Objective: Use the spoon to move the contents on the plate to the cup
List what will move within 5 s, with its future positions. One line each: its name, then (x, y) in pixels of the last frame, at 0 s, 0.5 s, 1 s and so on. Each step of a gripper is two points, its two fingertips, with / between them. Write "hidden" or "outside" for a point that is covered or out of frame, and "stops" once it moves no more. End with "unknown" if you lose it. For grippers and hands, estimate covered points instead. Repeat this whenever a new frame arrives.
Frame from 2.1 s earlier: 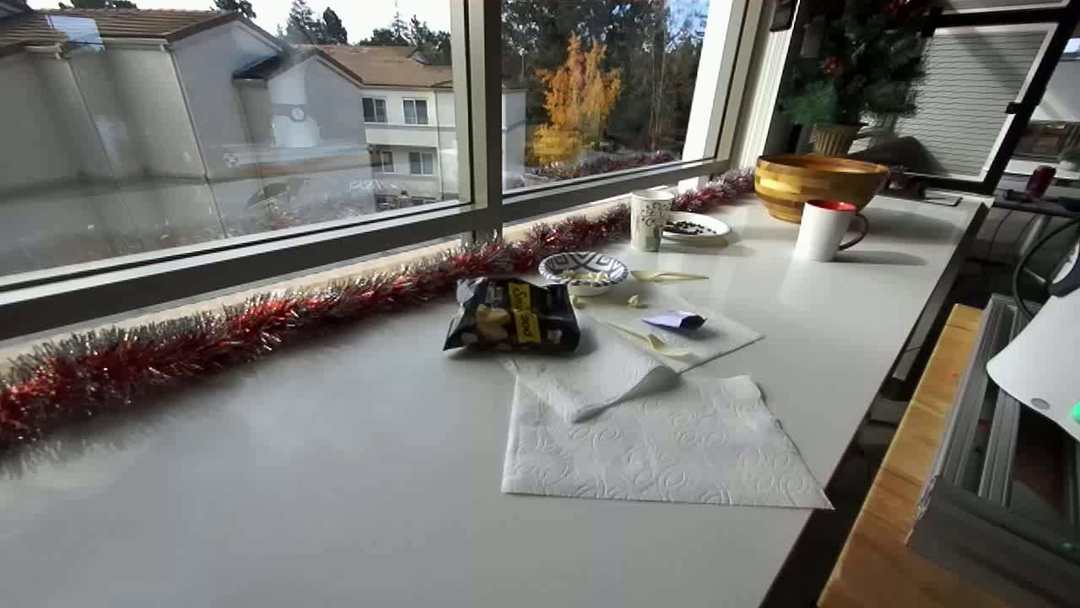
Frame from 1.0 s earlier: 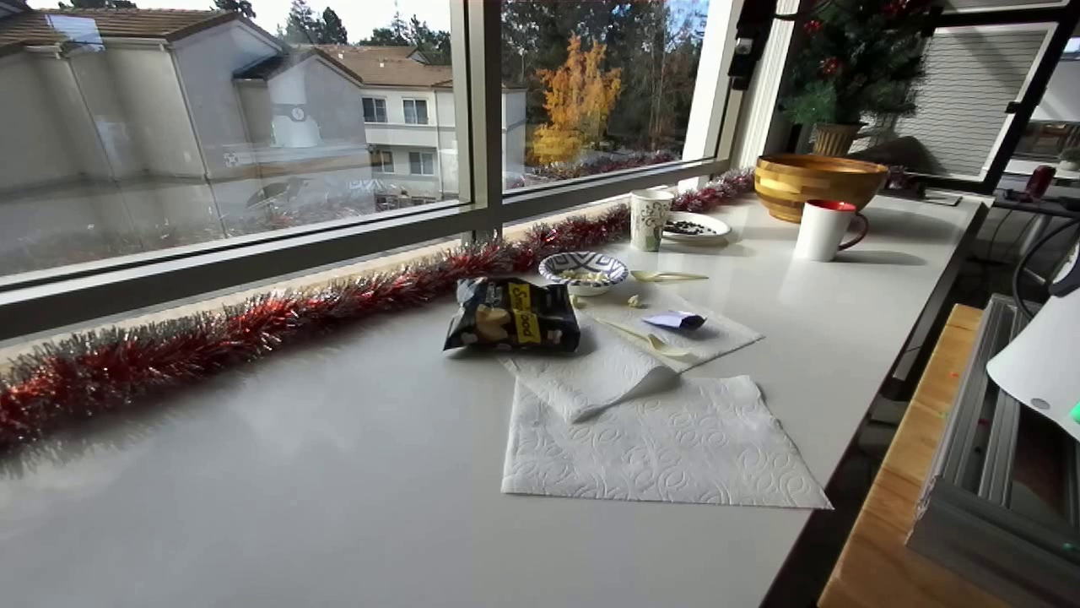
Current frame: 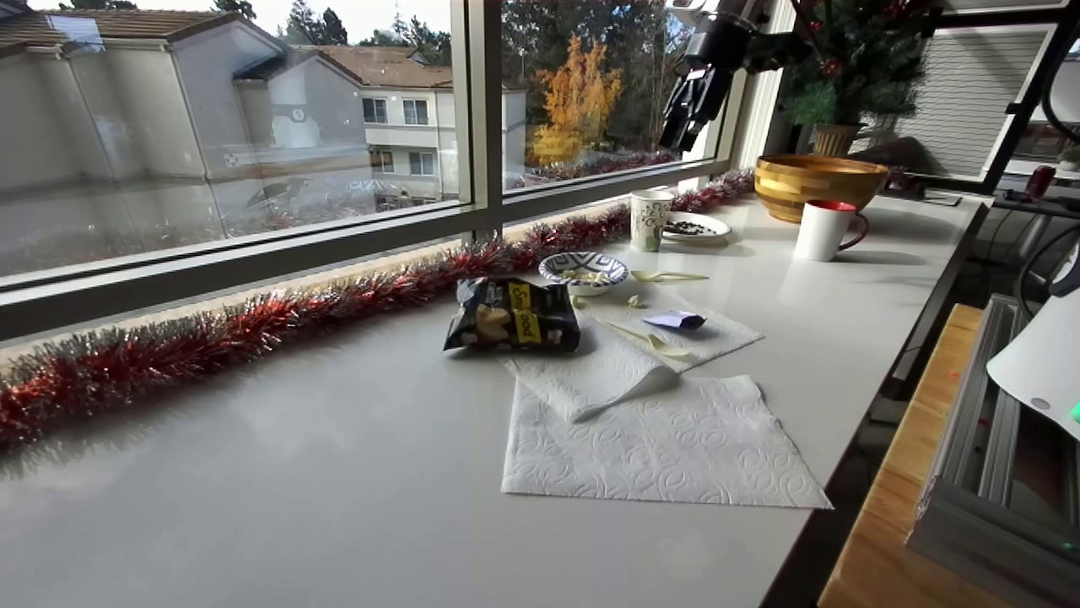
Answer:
gripper: (666, 147)/(684, 150) (669, 155)/(690, 161) (681, 191)/(706, 199) (684, 218)/(708, 228) (678, 237)/(702, 248) (662, 254)/(686, 267) (664, 263)/(682, 274) (670, 272)/(676, 275) stops

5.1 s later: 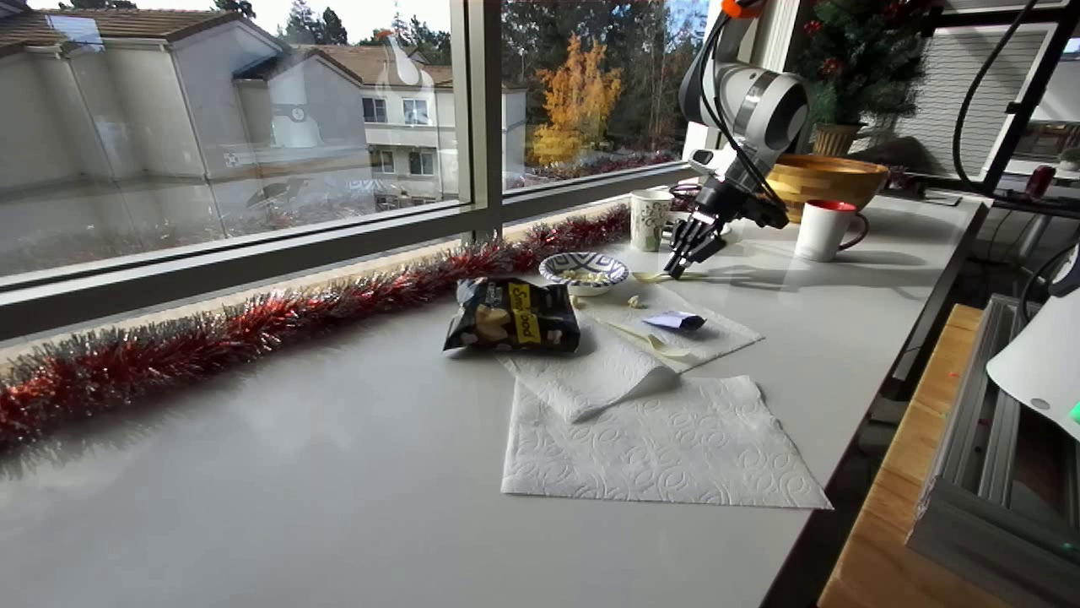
pale yellow plastic spoon: (665, 275) (707, 253) (749, 231) (764, 206) (757, 192) (726, 197) (714, 206) (714, 213) (714, 219) (708, 223) (699, 225)
gripper: (672, 275)/(675, 278) (689, 246)/(691, 248) (762, 228)/(764, 230) (779, 193)/(779, 195) (776, 191)/(775, 193) (737, 187)/(734, 189) (730, 202)/(727, 204) (730, 200)/(727, 202) (731, 212)/(727, 213) (723, 220)/(719, 221) (713, 220)/(709, 221)

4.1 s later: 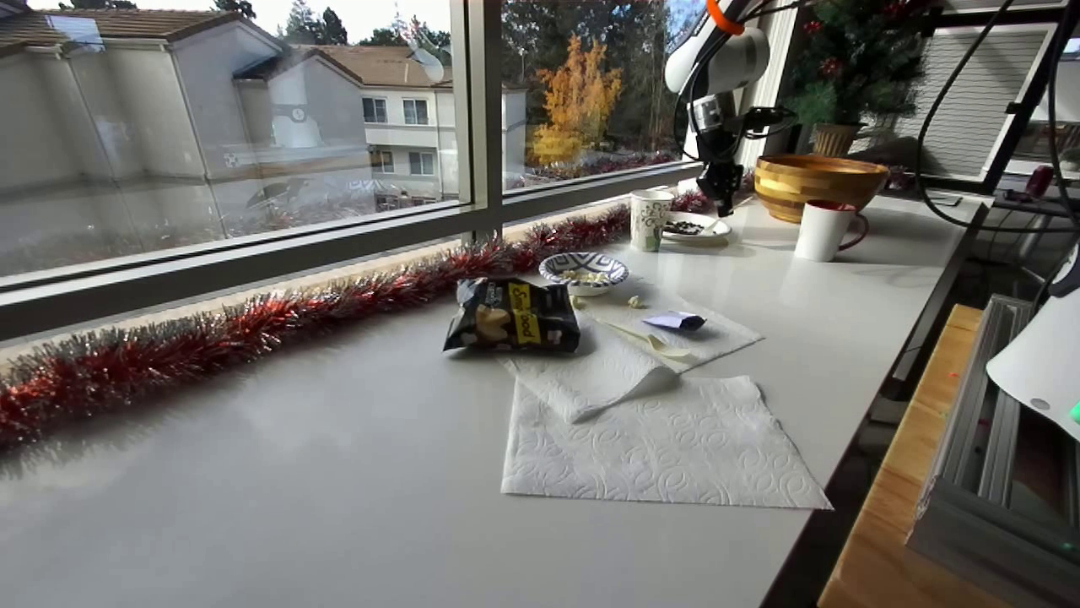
pale yellow plastic spoon: (714, 221) (705, 223) (697, 225) (689, 227) (681, 227) (674, 228) (670, 227) stops
gripper: (730, 214)/(727, 215) (720, 221)/(716, 222) (711, 220)/(707, 221) (702, 221)/(699, 222) (692, 222)/(688, 222) (685, 222)/(682, 223) (679, 223)/(676, 224) stops

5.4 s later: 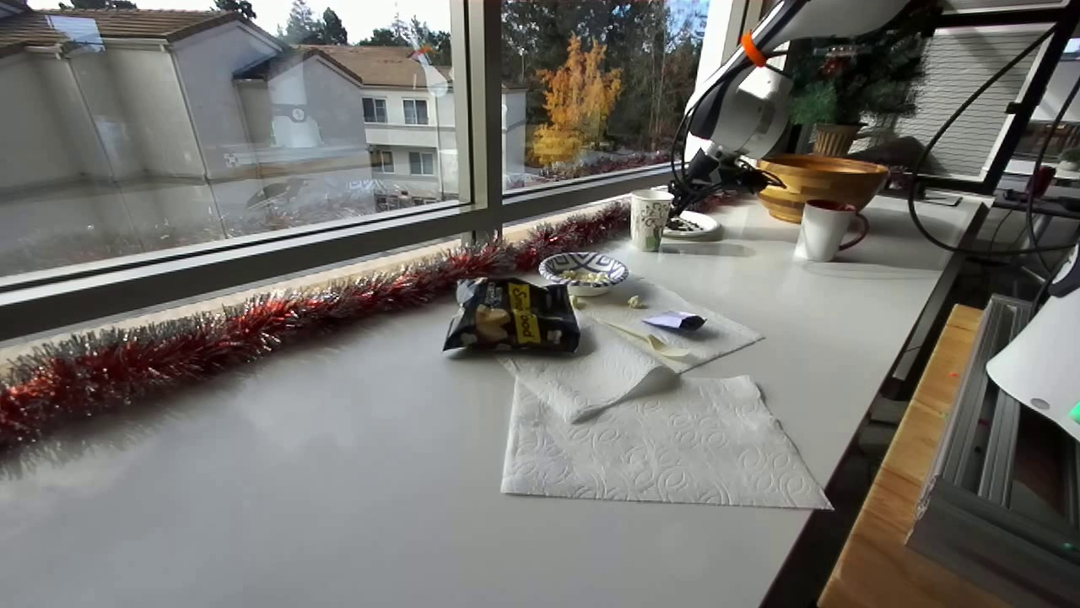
pale yellow plastic spoon: (663, 218) (691, 193) (728, 176) (769, 171) (803, 172) (819, 176) (820, 181) (837, 189) (848, 194) (849, 191) (846, 183)
gripper: (675, 217)/(671, 217) (703, 198)/(698, 198) (741, 175)/(736, 176) (783, 173)/(778, 174) (818, 171)/(812, 172) (835, 176)/(829, 178) (834, 180)/(828, 181) (851, 189)/(846, 191) (867, 192)/(861, 194) (868, 188)/(863, 192) (859, 183)/(854, 187)

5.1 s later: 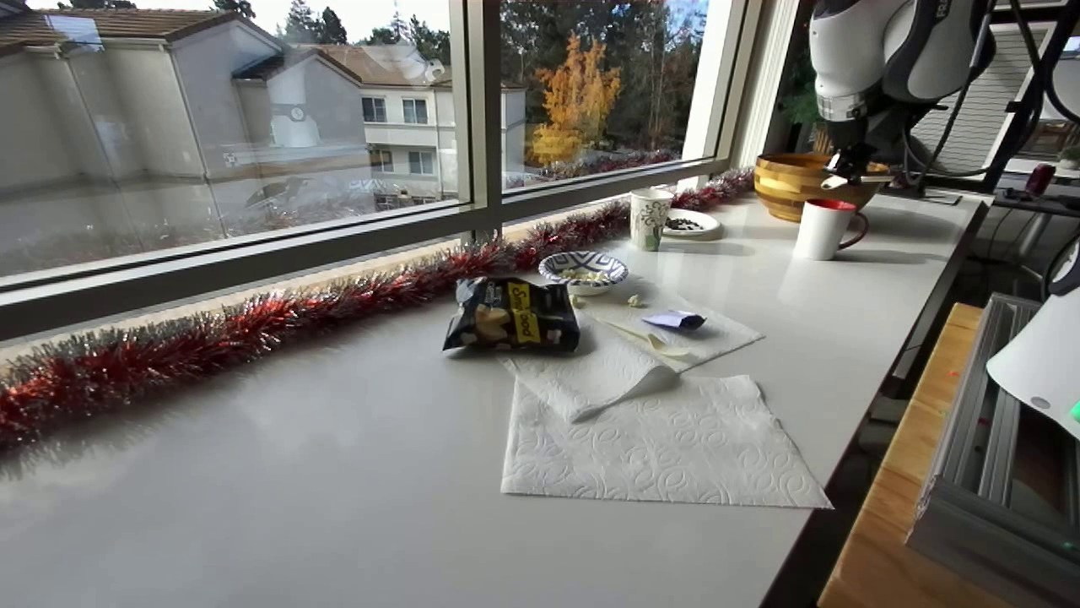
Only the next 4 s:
pale yellow plastic spoon: (845, 181) (841, 181) (818, 189) (796, 209) (766, 237) (736, 252) (726, 260) (723, 265) (721, 271)
gripper: (858, 179)/(853, 183) (863, 175)/(859, 180) (823, 186)/(819, 191) (806, 207)/(802, 211) (776, 243)/(774, 246) (741, 256)/(739, 258) (729, 264)/(727, 265) (748, 260)/(743, 266) (850, 224)/(830, 235)

